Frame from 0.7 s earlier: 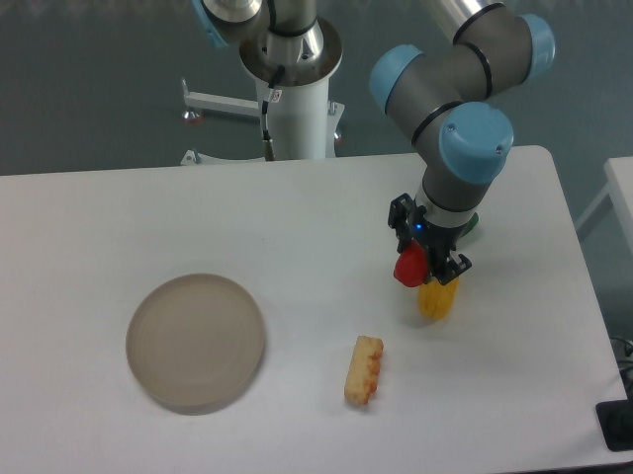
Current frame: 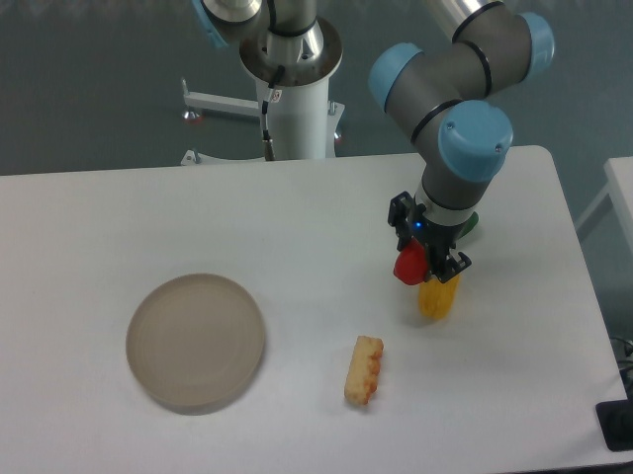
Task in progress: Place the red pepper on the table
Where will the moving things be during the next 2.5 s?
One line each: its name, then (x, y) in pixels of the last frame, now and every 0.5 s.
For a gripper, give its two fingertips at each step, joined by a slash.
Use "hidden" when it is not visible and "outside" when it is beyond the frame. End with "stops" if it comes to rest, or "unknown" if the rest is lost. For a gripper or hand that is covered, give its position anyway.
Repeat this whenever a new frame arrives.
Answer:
red pepper: (411, 264) (363, 253) (334, 246) (305, 240) (289, 236) (290, 235)
robot gripper: (402, 248)/(428, 278) (354, 237)/(379, 265) (332, 235)/(357, 266) (310, 232)/(335, 267) (321, 235)/(350, 274) (372, 243)/(410, 288)

